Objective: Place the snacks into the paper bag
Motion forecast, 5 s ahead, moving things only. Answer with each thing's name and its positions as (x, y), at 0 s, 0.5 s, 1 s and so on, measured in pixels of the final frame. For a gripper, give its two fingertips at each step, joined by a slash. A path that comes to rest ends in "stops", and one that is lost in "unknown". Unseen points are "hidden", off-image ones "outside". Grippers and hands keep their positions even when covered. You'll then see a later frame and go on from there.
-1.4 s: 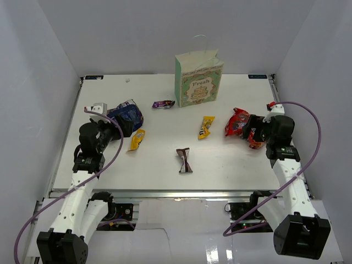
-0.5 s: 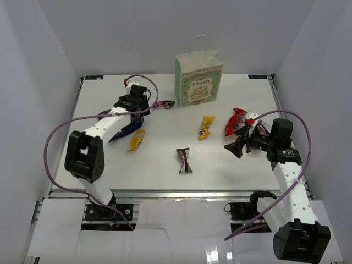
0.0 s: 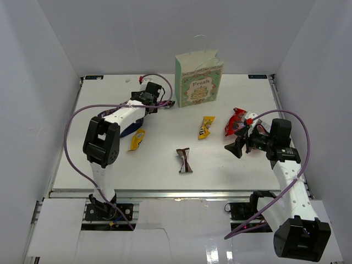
dark blue snack bag: (124, 119) (128, 116) (132, 113) (141, 106) (156, 87) (168, 56) (180, 39) (190, 40) (199, 38) (194, 34) (195, 38)
yellow candy packet: (137, 140) (138, 140) (138, 140) (143, 141) (152, 145) stops
robot's left gripper: (134, 109)/(148, 109) (133, 115)/(144, 116) (137, 116)/(137, 116) (142, 95)/(142, 95) (156, 71)/(156, 71) (165, 39)/(165, 39) (176, 16)/(176, 16) (188, 22)/(188, 22) (191, 13)/(191, 13) (188, 9)/(188, 9) (189, 15)/(189, 15)

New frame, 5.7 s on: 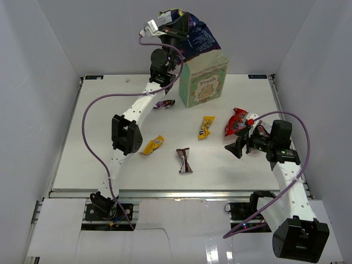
dark blue snack bag: (194, 36) (196, 38) (200, 41) (201, 40) (194, 34) (177, 36) (171, 59) (169, 76) (168, 85) (171, 91) (172, 95)
robot's left gripper: (187, 11)/(187, 11) (189, 16)/(189, 16) (196, 20)/(196, 20) (199, 20)/(199, 20) (191, 6)/(191, 6) outside (168, 38)/(168, 38) (164, 55)/(164, 55) (165, 64)/(165, 64) (168, 68)/(168, 68) (162, 72)/(170, 68)
robot's right gripper: (225, 146)/(235, 133) (225, 146)/(234, 133) (224, 146)/(234, 133) (224, 147)/(233, 135) (222, 123)/(229, 108) (206, 73)/(212, 50) (186, 76)/(190, 50) (170, 90)/(179, 69) (165, 87)/(175, 66) (164, 82)/(167, 75) (165, 85)/(166, 84)

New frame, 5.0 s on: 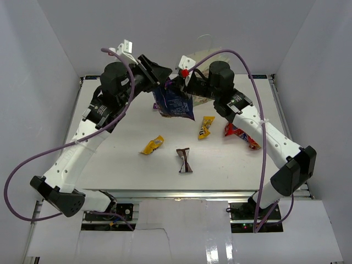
dark blue snack bag: (172, 95) (175, 97) (187, 49) (195, 34) (205, 38) (211, 39) (213, 39) (211, 49) (204, 60) hidden hidden
robot's left gripper: (163, 73)/(170, 69) (131, 59)/(143, 57) (101, 111)/(115, 113) (95, 126)/(109, 128) (91, 132)/(105, 134) (93, 135)/(107, 136) (93, 135)/(106, 136) (95, 136)/(109, 137) (95, 136)/(109, 137) (95, 136)/(109, 137) (100, 135)/(117, 137)
robot's right gripper: (165, 85)/(166, 83) (170, 87)/(170, 87) (183, 36)/(183, 36) (197, 21)/(197, 21) (205, 25)/(206, 25) (210, 29)/(211, 29) (212, 32)/(212, 32) (211, 35)/(212, 34) (209, 34)/(210, 34) (209, 27)/(215, 26) (186, 51)/(200, 30)

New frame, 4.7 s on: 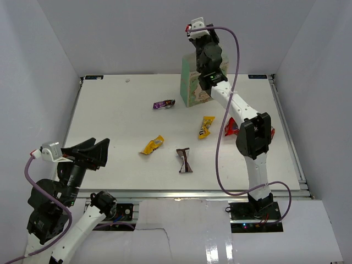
red snack bag: (249, 128) (249, 128) (249, 128) (248, 129) (242, 130) (228, 125) (195, 90) (181, 58) (185, 36) (200, 31) (212, 34)
robot's left gripper: (95, 137)/(108, 137) (125, 135)/(142, 140) (145, 145)/(159, 152) (141, 143)/(156, 151) (138, 143)/(153, 151) (138, 143)/(154, 151) (139, 143)/(155, 150) (135, 142)/(151, 148) stops
robot's right gripper: (201, 27)/(212, 24) (204, 104)/(211, 82) (236, 142)/(243, 126) (241, 133)/(244, 120) (243, 126)/(243, 125) (230, 117)/(230, 117) (196, 90)/(196, 90) (183, 39)/(183, 39) (188, 22)/(188, 22) (207, 11)/(207, 11) (218, 25)/(218, 25)

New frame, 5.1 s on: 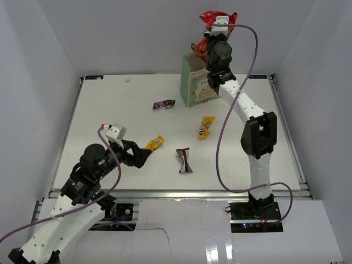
red snack bag: (213, 36) (204, 61) (205, 61) stops
yellow candy packet: (206, 127) (206, 127) (206, 127) (206, 127) (206, 127) (206, 127) (209, 129) (203, 100) (195, 64) (194, 55) (192, 61)
robot's right gripper: (218, 26)/(219, 26) (209, 30)/(224, 30) (192, 26)/(214, 12) (208, 151)/(205, 135) (201, 134)/(212, 124) (199, 128)/(214, 129) (205, 130)/(213, 130) (202, 119)/(203, 118) (195, 58)/(195, 56) (193, 57)/(194, 56) (191, 58)/(195, 54)

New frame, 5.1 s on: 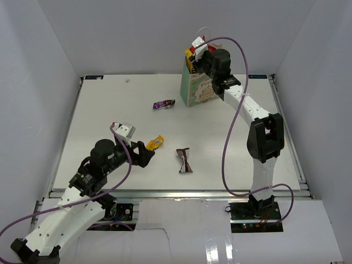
yellow candy packet: (192, 63) (195, 67) (196, 68) (196, 68) (196, 68) (196, 68) (197, 69) (198, 72) stops
yellow candy packet: (152, 145) (152, 145) (152, 145) (152, 145) (154, 143) (176, 87) (203, 53) (205, 56) (207, 58) stops
robot's left gripper: (139, 144)/(154, 152) (141, 145)/(156, 152) (144, 147)/(160, 151) (147, 141)/(160, 146) (151, 145)/(156, 147) (174, 94)/(177, 95) (203, 52)/(206, 52) (200, 56)/(211, 55) (185, 44)/(201, 46) (141, 89)/(159, 94) (128, 138)/(145, 144)
robot's right gripper: (191, 60)/(196, 55) (190, 60)/(203, 45) (202, 156)/(204, 140) (210, 155)/(214, 138) (212, 153)/(216, 136) (213, 152)/(217, 135) (214, 152)/(218, 135) (213, 152)/(218, 136) (214, 152)/(218, 136) (211, 148)/(216, 135) (182, 163)/(191, 153)

